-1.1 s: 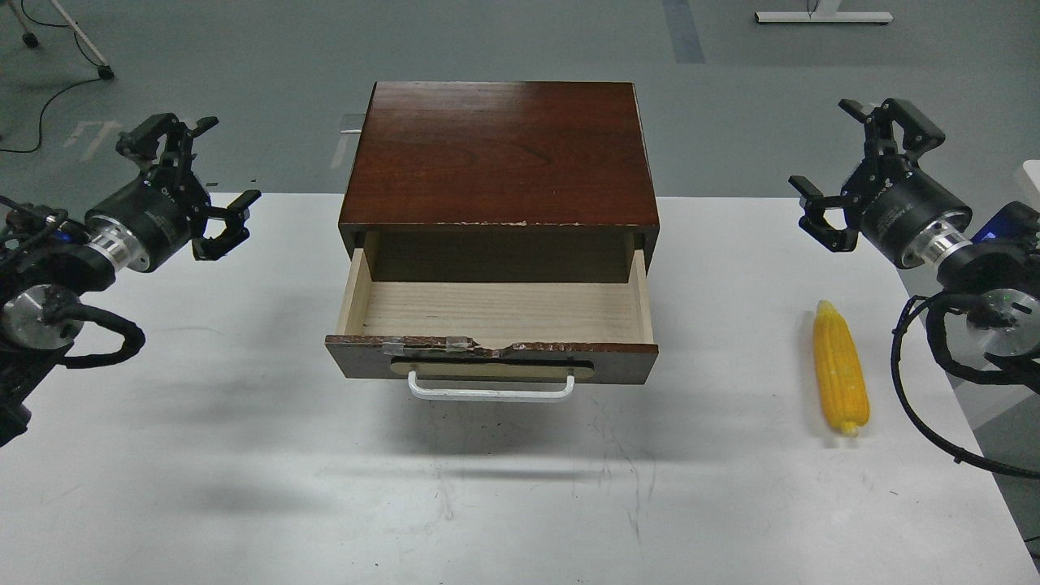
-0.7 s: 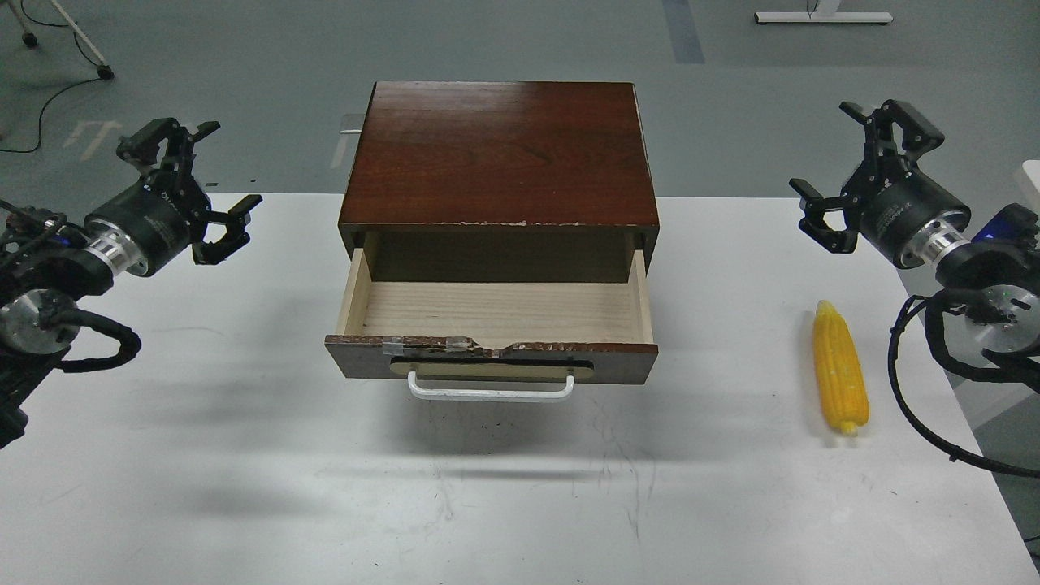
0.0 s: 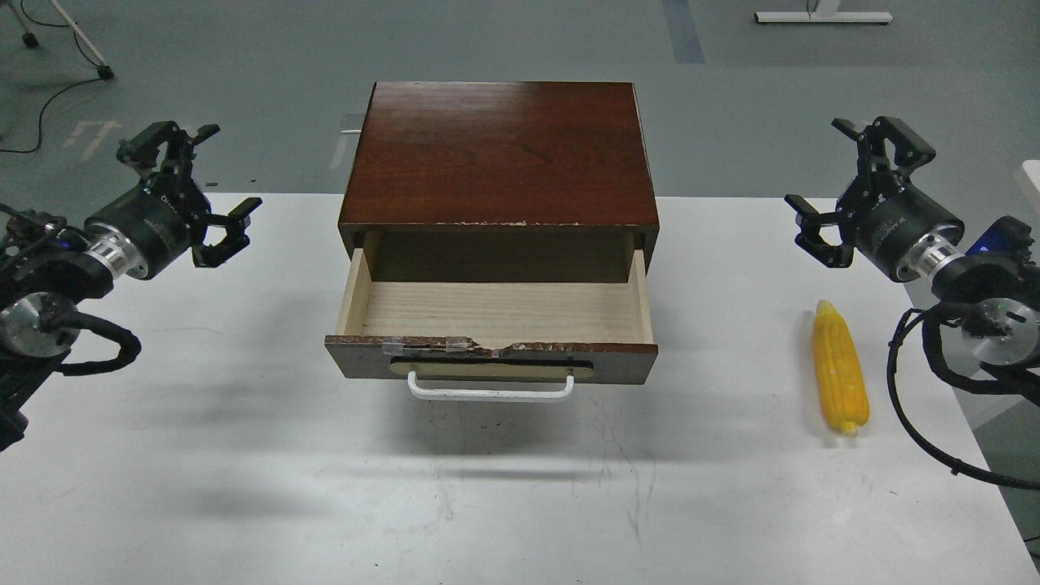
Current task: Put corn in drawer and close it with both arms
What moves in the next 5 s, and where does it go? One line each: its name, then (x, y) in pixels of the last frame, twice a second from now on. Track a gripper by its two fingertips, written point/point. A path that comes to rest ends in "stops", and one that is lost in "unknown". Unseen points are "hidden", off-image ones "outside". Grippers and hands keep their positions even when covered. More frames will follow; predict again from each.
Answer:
yellow corn cob: (840, 367) (840, 367) (840, 367) (840, 367) (838, 367) (824, 367) (803, 264) (646, 99) (430, 252) (448, 314) (454, 319)
robot's left gripper: (204, 123)/(248, 189) (191, 122)/(235, 188) (191, 122)/(235, 188) (196, 125)/(239, 191) (192, 129)/(236, 195) (180, 133)/(224, 199) (186, 133)/(231, 199) (180, 130)/(224, 196) (151, 127)/(196, 194) (149, 130)/(194, 197) (139, 127)/(185, 194)
robot's right gripper: (839, 124)/(793, 192) (835, 136)/(789, 204) (883, 108)/(832, 178) (890, 177)/(920, 230) (851, 332)/(906, 346) (799, 344)/(838, 352) (811, 338)/(811, 338) (608, 55)/(608, 55) (446, 309)/(445, 221) (459, 326)/(461, 238) outside

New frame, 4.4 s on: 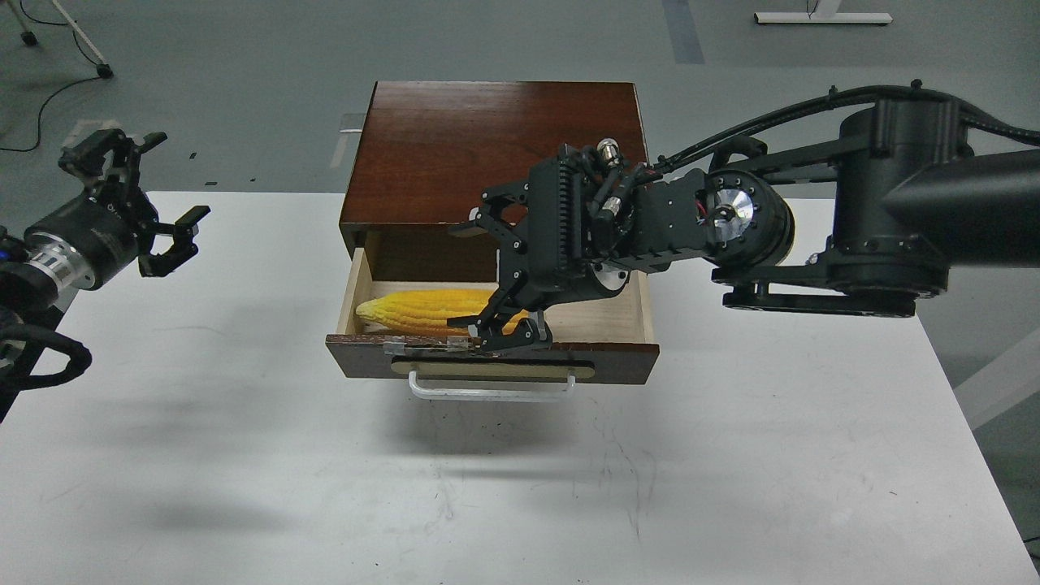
yellow corn cob: (447, 314) (453, 318) (459, 322) (460, 323) (460, 323) (460, 323) (460, 323) (461, 316) (463, 291) (465, 256) hidden
wooden drawer with white handle: (494, 315) (494, 315) (494, 315) (494, 315) (494, 315) (494, 315) (494, 315) (494, 309) (494, 291) (497, 269) (498, 253)
robot's left gripper: (149, 130)/(194, 197) (140, 127)/(186, 194) (161, 113)/(185, 179) (311, 67)/(311, 67) (447, 277)/(447, 277) (474, 440)/(474, 440) (472, 403)/(472, 403) (460, 402)/(460, 402) (448, 373)/(448, 373) (464, 336)/(464, 336) (468, 316)/(468, 316)
robot's right gripper: (457, 330)/(459, 241) (416, 2)/outside (867, 7)/(823, 91) (895, 87)/(854, 160) (908, 136)/(871, 203) (875, 119)/(840, 187) (864, 118)/(830, 186) (870, 119)/(836, 186) (862, 125)/(828, 191) stops

